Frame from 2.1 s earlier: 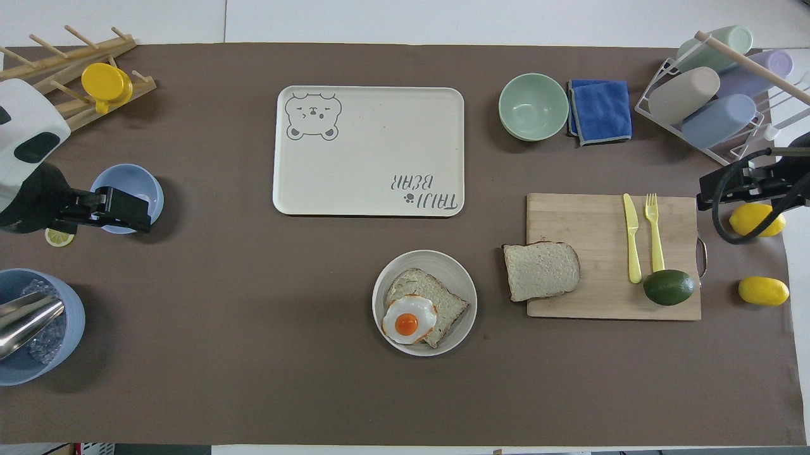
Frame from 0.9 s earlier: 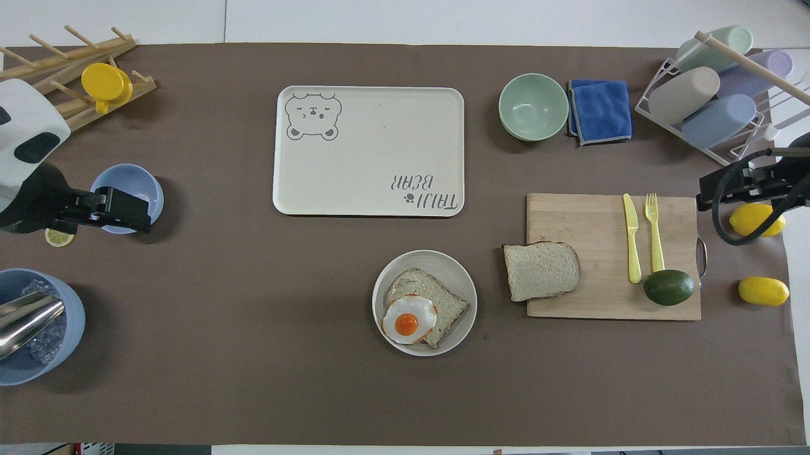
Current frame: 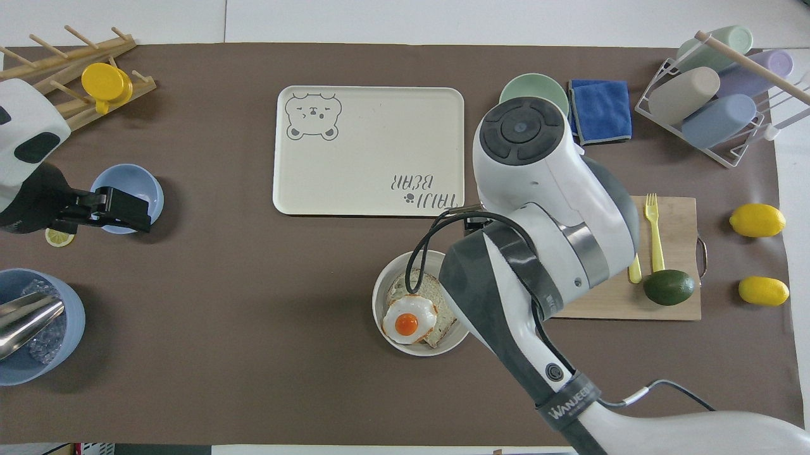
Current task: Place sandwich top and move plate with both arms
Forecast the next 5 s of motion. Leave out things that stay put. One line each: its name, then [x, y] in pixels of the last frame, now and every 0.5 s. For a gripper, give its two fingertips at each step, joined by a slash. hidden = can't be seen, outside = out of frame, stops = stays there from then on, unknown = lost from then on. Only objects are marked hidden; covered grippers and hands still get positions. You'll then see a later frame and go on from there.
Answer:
plain bread slice: hidden [542, 270] [542, 270] [542, 270] [542, 270] [534, 268] [491, 262] [439, 278] [427, 292] hidden hidden
robot's right gripper: [543, 228]/[488, 235] [513, 268]/[466, 274] [529, 268]/[485, 275] [536, 276]/[493, 283] [535, 280]/[500, 286] [525, 285]/[514, 288] [490, 278]/[486, 279] [430, 294]/[426, 295] [415, 309]/[411, 309] [407, 314]/[400, 314] [430, 292]/[387, 290]

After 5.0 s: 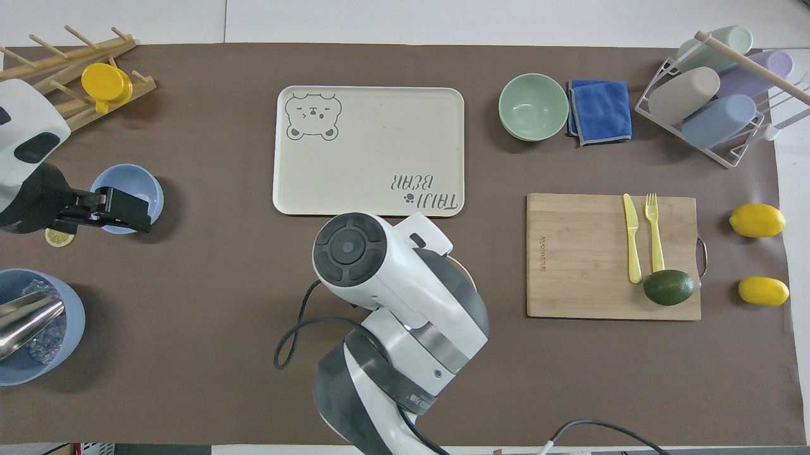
robot's left gripper: [142, 223]/[73, 225] [142, 223]/[73, 225] [142, 223]/[73, 225] [143, 223]/[73, 225] [156, 226]/[87, 227] [254, 231]/[196, 225] [343, 251]/[295, 245] [368, 272]/[322, 269] [378, 285]/[337, 285] [379, 288]/[349, 289] [380, 289]/[354, 291]
robot's right gripper: [430, 292]/[387, 290] [532, 230]/[473, 218] [697, 211]/[626, 203] [730, 212]/[658, 210] [752, 210]/[682, 210] [771, 209]/[702, 209] [780, 211]/[711, 210] [789, 211]/[719, 209] stops

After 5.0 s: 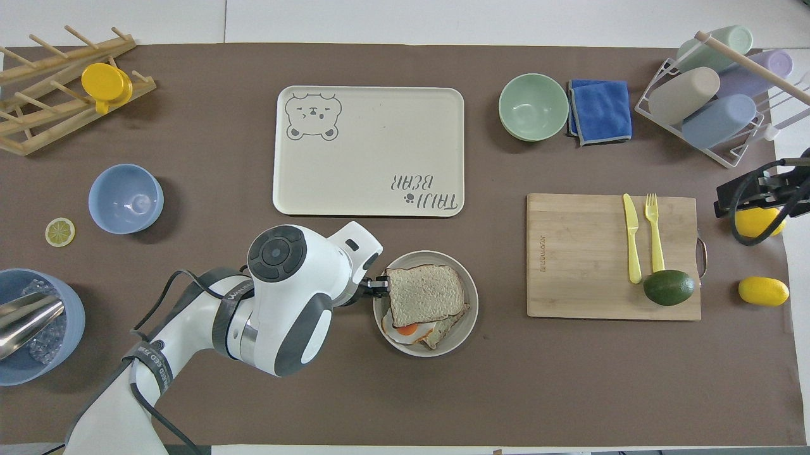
plain bread slice: [425, 294] [425, 294] [425, 293] [425, 289] [414, 273] [391, 224] [370, 152] [371, 135] stops
round white plate: [425, 302] [425, 302] [425, 301] [425, 299] [415, 284] [393, 236] [374, 166] [375, 146] stops
fried egg: [409, 320] [409, 320] [409, 319] [410, 316] [400, 302] [378, 257] [361, 188] [364, 167] stops
egg-topped bread slice: [428, 307] [428, 307] [428, 306] [427, 304] [417, 289] [395, 242] [379, 171] [380, 151] stops
robot's left gripper: [380, 289]/[354, 291] [386, 294]/[362, 295] [385, 295]/[369, 295] [380, 295]/[378, 295] [371, 286]/[369, 286] [341, 241]/[338, 241] [320, 168]/[319, 169] [327, 153]/[326, 153] [327, 155]/[325, 155] [324, 145]/[297, 152] [250, 117]/[201, 127]

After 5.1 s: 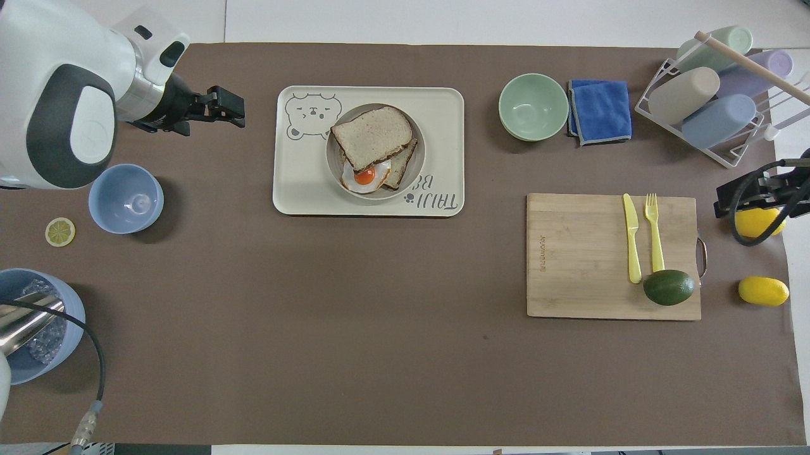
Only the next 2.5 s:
robot's left gripper: [238, 118]/[187, 127] [170, 156]/[106, 164] [156, 214]/[89, 221] [140, 223]/[71, 227] [126, 224]/[52, 227] [127, 223]/[55, 226]

